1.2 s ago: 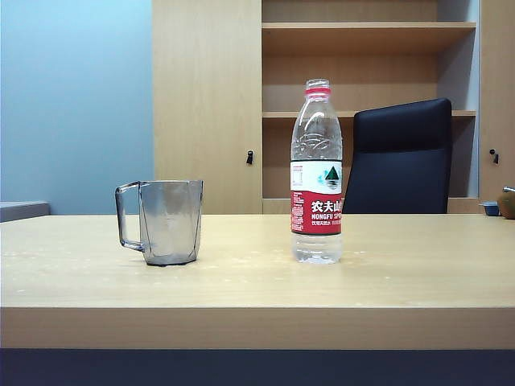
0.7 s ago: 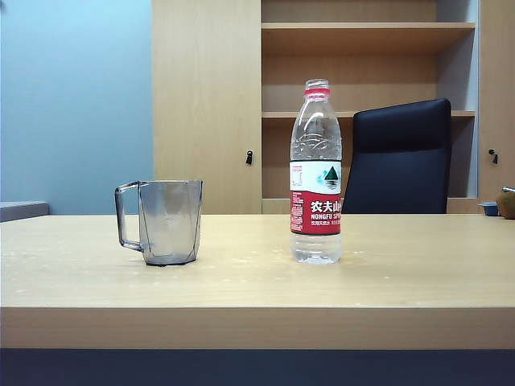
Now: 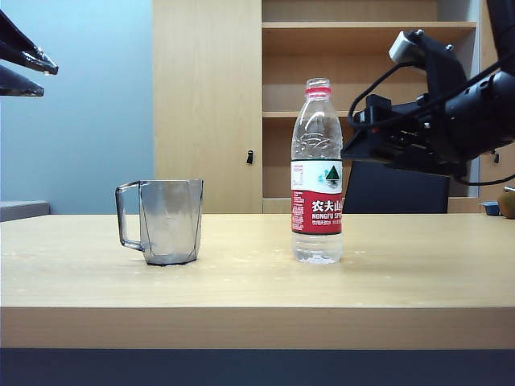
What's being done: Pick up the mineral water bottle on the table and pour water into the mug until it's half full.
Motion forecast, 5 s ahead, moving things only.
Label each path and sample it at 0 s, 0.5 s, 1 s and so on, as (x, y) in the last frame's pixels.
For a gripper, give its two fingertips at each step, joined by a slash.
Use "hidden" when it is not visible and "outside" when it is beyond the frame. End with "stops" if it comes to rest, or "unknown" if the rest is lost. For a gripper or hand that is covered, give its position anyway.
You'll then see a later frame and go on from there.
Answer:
clear water bottle with red label: (316, 174) (308, 165) (299, 157) (291, 148) (271, 147) (277, 155) (266, 147) (270, 144) (264, 144) (276, 146) (295, 162)
robot's left gripper: (43, 91)/(55, 70) (45, 85)/(46, 84) (37, 83)/(38, 82) stops
robot's right gripper: (345, 153)/(389, 163) (305, 154)/(355, 167) (282, 188)/(327, 196) (279, 173)/(298, 160) (280, 177)/(287, 153) (296, 180)/(293, 153) (286, 166)/(280, 139) (288, 162)/(282, 134) (288, 161)/(284, 133) (266, 170)/(291, 153) (274, 184)/(306, 188)

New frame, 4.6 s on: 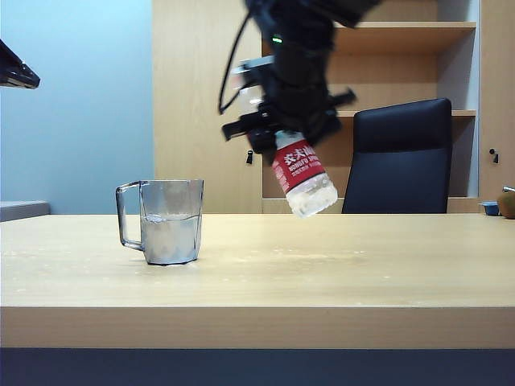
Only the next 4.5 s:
clear water bottle with red label: (282, 146) (298, 166) (309, 174) stops
robot's left gripper: (37, 83)/(38, 82) (37, 83)/(38, 82) (28, 56)/(29, 55) outside outside outside outside stops
robot's right gripper: (271, 165)/(301, 156) (283, 189)/(315, 193) (291, 188)/(348, 194) (365, 97)/(423, 113) outside outside (513, 116)/outside outside outside outside

